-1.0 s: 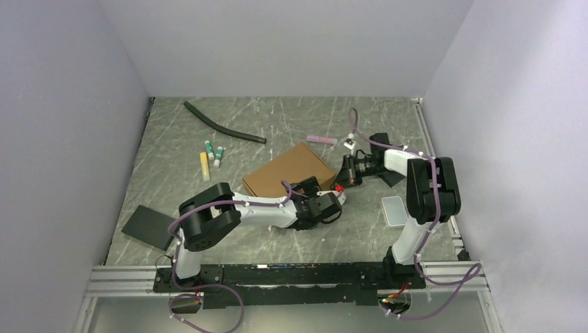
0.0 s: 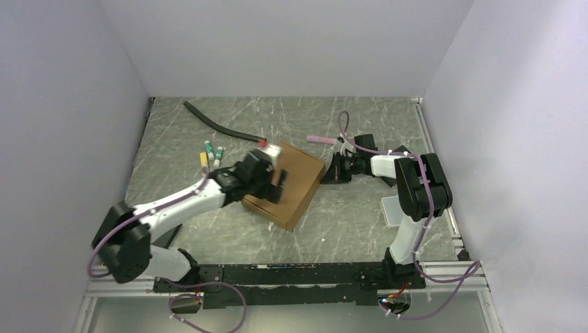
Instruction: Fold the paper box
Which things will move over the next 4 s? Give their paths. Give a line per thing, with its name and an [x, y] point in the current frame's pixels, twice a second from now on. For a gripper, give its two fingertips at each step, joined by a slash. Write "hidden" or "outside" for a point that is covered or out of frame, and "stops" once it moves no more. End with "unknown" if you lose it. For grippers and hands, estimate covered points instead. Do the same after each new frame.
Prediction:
brown cardboard box: [284, 185] [279, 185] [286, 184] [289, 184] [292, 181] [297, 178] stops
robot's left gripper: [258, 186]/[281, 195] [244, 187]/[265, 185] [260, 196]/[277, 189] [261, 195]/[278, 185] [265, 194]/[282, 184] [272, 193]/[288, 184] [268, 191]/[285, 182] [275, 198]/[291, 190] [253, 181]/[273, 175]
robot's right gripper: [321, 182]/[321, 182] [312, 184]/[313, 184] [322, 176]/[322, 176] [324, 198]/[324, 198] [314, 210]/[314, 210] [327, 194]/[327, 194] [337, 202]/[337, 202] [330, 211]/[330, 211] [356, 177]/[356, 176]

